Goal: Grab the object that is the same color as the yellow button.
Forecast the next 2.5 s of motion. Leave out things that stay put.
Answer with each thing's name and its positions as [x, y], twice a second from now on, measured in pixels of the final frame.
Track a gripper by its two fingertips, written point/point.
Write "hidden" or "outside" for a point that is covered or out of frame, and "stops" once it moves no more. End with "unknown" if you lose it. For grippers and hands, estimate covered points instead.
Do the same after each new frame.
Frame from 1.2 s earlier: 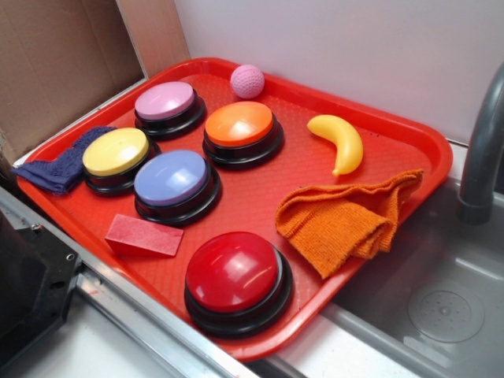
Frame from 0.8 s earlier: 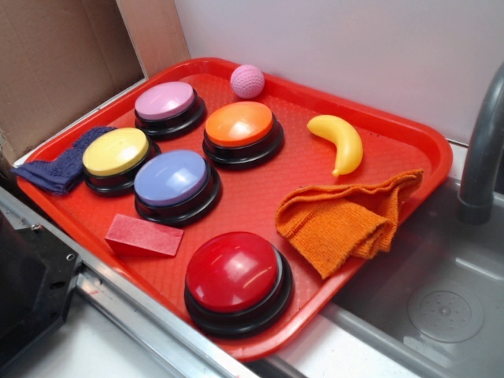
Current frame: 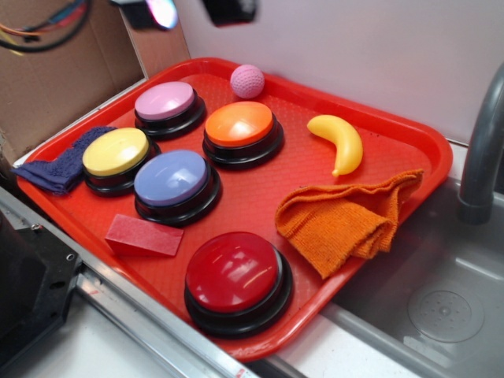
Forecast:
robot's right gripper: [170, 32]/[234, 23] [270, 97]/[337, 86] [312, 128]/[377, 122] [320, 144]/[383, 142] [325, 154]/[378, 154] [325, 143]/[364, 146]

